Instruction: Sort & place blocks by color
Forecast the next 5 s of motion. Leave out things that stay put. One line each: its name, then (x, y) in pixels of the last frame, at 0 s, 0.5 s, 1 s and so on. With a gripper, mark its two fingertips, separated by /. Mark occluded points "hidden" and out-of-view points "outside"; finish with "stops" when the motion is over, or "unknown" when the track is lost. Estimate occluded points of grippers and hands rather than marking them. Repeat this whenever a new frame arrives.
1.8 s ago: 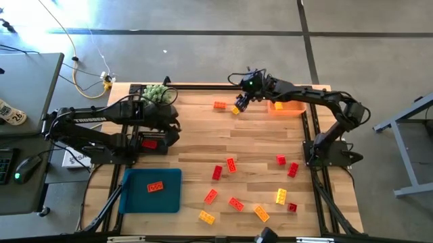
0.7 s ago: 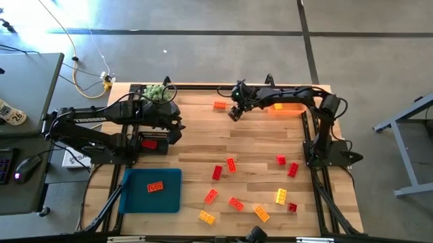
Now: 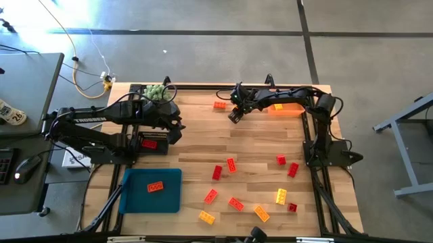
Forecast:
robot's left gripper: (182, 119)/(185, 127) (182, 120)/(185, 127) (182, 120)/(185, 127) (187, 119)/(190, 127) (194, 121)/(196, 129) (195, 122)/(196, 131) (195, 122)/(196, 131) (194, 119)/(196, 129) (202, 121)/(206, 130) (211, 131)/(215, 140) (213, 121)/(218, 130)
robot's right gripper: (235, 113)/(238, 110) (242, 114)/(244, 111) (255, 101)/(258, 98) (280, 94)/(284, 91) (289, 97)/(293, 95) (290, 101)/(294, 98) (290, 102)/(296, 97) (289, 106)/(296, 102) (289, 102)/(296, 98) (287, 100)/(294, 96) (286, 100)/(293, 95)

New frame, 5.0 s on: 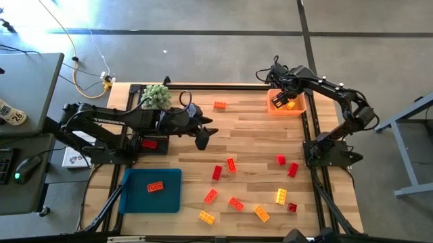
robot's left gripper: (213, 121)/(218, 130) (218, 119)/(223, 130) (215, 126)/(222, 135) (217, 143)/(225, 151) (217, 153)/(224, 161) (214, 159)/(222, 166) (213, 164)/(222, 170) (213, 168)/(221, 174) (213, 171)/(217, 176) (210, 168)/(212, 172) (185, 143)/(188, 147)
robot's right gripper: (286, 100)/(293, 95) (285, 99)/(292, 95) (285, 100)/(292, 95) (285, 100)/(292, 95) (284, 99)/(291, 95) (283, 100)/(290, 95) (283, 100)/(290, 95) (283, 100)/(290, 95) (283, 100)/(290, 96) (282, 101)/(289, 96) (277, 104)/(284, 99)

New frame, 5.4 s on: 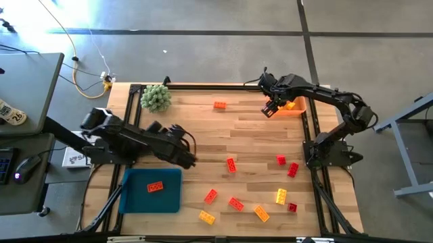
robot's left gripper: (168, 132)/(173, 136) (156, 133)/(161, 136) (154, 136)/(158, 139) (154, 137)/(159, 140) (153, 137)/(160, 142) (154, 134)/(160, 139) (163, 132)/(168, 138) (172, 132)/(177, 138) (177, 134)/(182, 139) stops
robot's right gripper: (273, 107)/(279, 102) (268, 115)/(273, 109) (254, 112)/(260, 106) (249, 108)/(253, 102) (244, 109)/(248, 102) (255, 136)/(260, 131) (259, 154)/(264, 147) (262, 169)/(267, 162) (259, 193)/(265, 187) (258, 211)/(263, 204) (256, 218)/(261, 211)

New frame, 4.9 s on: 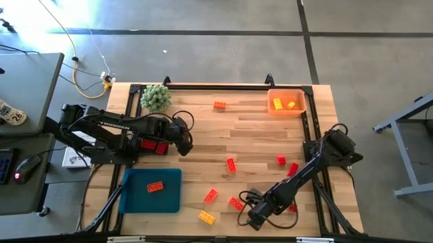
long yellow brick: hidden hidden (266, 212) hidden hidden hidden (266, 126) (275, 104) (283, 96) (287, 97) (290, 100)
robot's left gripper: (180, 134)/(186, 140) (181, 134)/(187, 140) (182, 134)/(187, 140) (181, 134)/(187, 140) (182, 134)/(186, 140) (182, 138)/(187, 145) (189, 140)/(192, 147) (204, 136)/(206, 145) (209, 117)/(212, 125) (206, 99)/(209, 106) (205, 97)/(209, 103)
robot's right gripper: (256, 218)/(261, 211) (260, 211)/(264, 207) (261, 210)/(263, 208) (258, 200)/(260, 198) (251, 180)/(253, 177) (254, 155)/(255, 152) (260, 128)/(262, 125) (266, 99)/(268, 96) (282, 96)/(284, 94) stops

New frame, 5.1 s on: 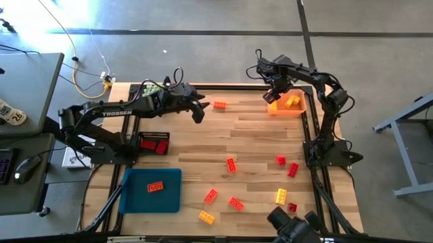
robot's left gripper: (205, 97)/(209, 103) (206, 89)/(210, 96) (199, 66)/(205, 74) (196, 71)/(201, 78) (194, 84)/(199, 92) (203, 106)/(207, 112) (206, 125)/(211, 130) (206, 139)/(211, 145) (204, 151)/(208, 159) (200, 158)/(204, 167) (203, 169)/(206, 178)
robot's right gripper: (280, 99)/(286, 94) (271, 81)/(277, 76) (261, 79)/(268, 77) (249, 89)/(256, 88) (241, 99)/(248, 98) (243, 97)/(250, 94) stops

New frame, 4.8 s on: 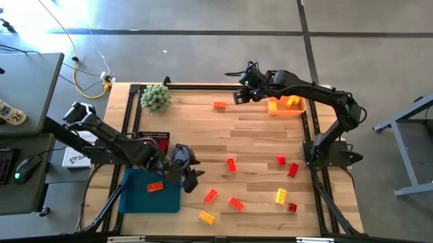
orange brick: (211, 196) (211, 196) (211, 196) (211, 196) hidden hidden hidden hidden (166, 171) (169, 175) (173, 179)
robot's left gripper: (201, 163)/(204, 172) (208, 178)/(212, 187) (211, 188)/(214, 197) (211, 187)/(214, 196) (211, 190)/(214, 199) (211, 188)/(212, 194) (204, 173)/(206, 177) (189, 154)/(192, 159) (167, 167)/(170, 171) (162, 175)/(165, 180) (162, 175)/(166, 182)
robot's right gripper: (243, 97)/(250, 95) (243, 97)/(251, 95) (244, 99)/(251, 97) (244, 100)/(251, 98) (244, 99)/(251, 97) (243, 100)/(251, 97) (243, 101)/(250, 98) (243, 102)/(250, 98) (240, 111)/(247, 108) (247, 132)/(253, 128) (254, 154)/(261, 150)

